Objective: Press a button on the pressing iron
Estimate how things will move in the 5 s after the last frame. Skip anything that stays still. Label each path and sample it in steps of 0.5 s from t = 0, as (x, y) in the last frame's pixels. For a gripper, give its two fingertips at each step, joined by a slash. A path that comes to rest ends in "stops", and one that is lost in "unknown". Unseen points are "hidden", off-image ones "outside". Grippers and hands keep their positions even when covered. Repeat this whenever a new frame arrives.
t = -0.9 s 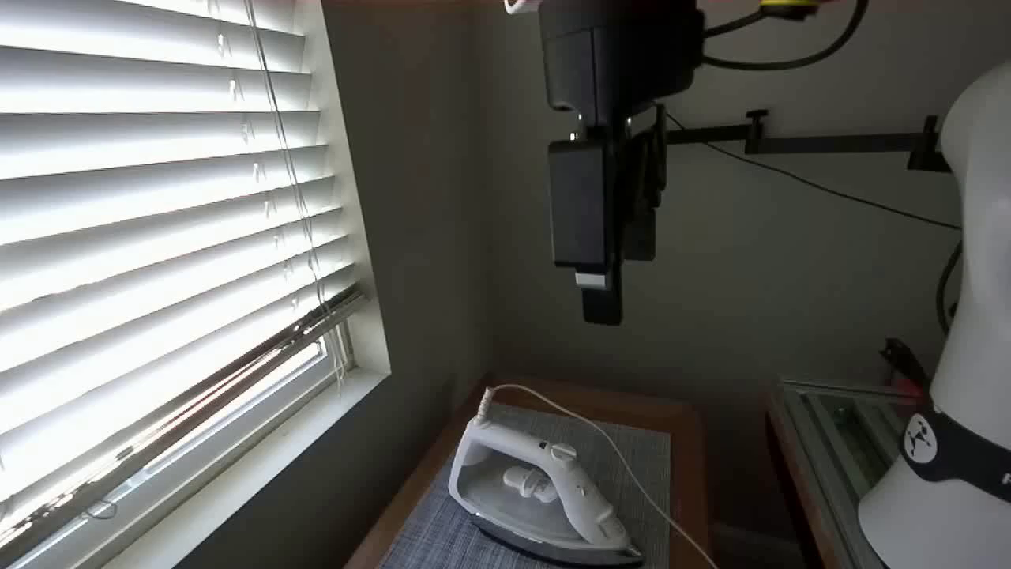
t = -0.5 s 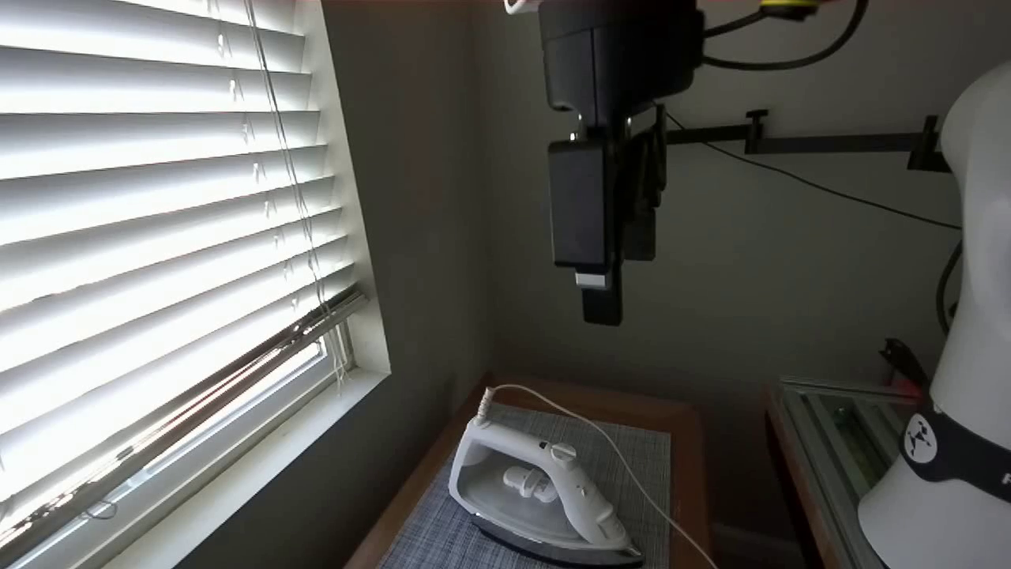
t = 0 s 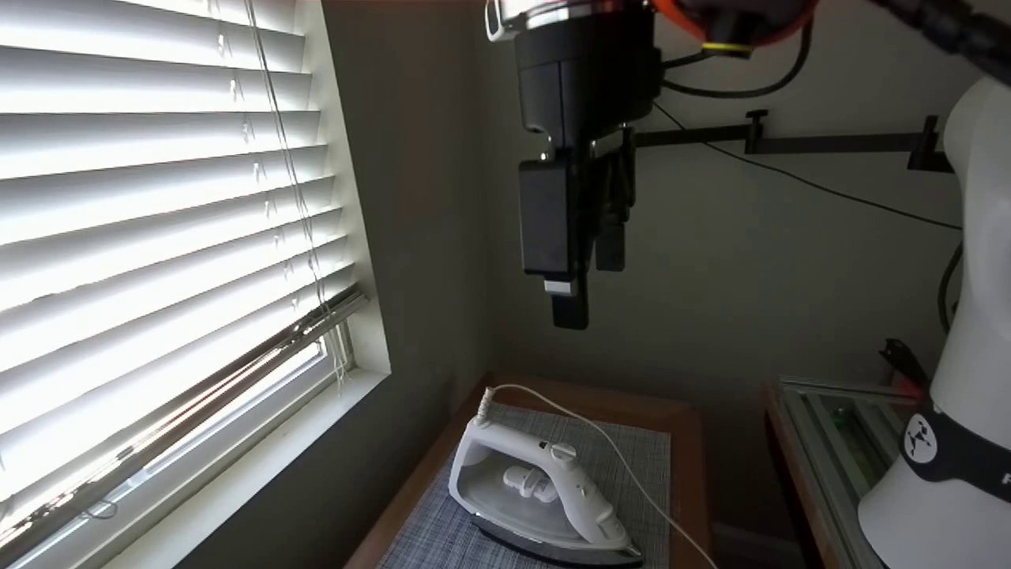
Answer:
gripper: (607, 268)/(570, 320) (560, 289)/(535, 334) (559, 337)/(534, 382) (563, 351)/(538, 396) (560, 364)/(530, 406) (553, 407)/(539, 428) (546, 442)/(546, 442) (558, 446)/(557, 447) (561, 439)/(561, 439) stops

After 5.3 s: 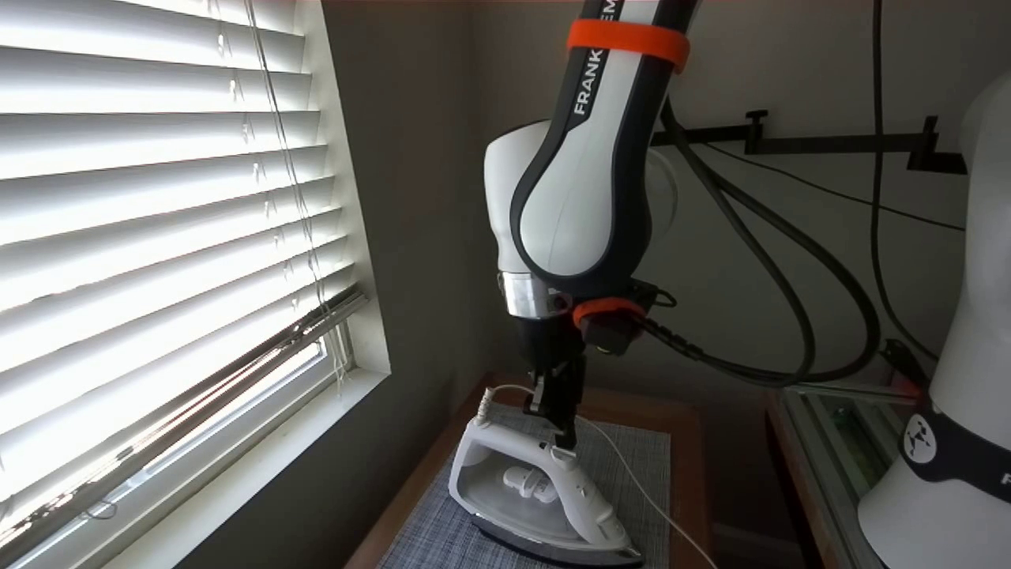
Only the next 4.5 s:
white pressing iron: (536, 499) (531, 501) (516, 499) (507, 496) stops
gripper: (567, 444)/(567, 444) (564, 446)/(563, 446) (545, 445)/(545, 445) (536, 448)/(536, 449) (536, 448)/(536, 449) (536, 449)/(536, 449) (536, 448)/(536, 449) (541, 442)/(541, 442) (538, 418)/(537, 421) (533, 382)/(516, 406)

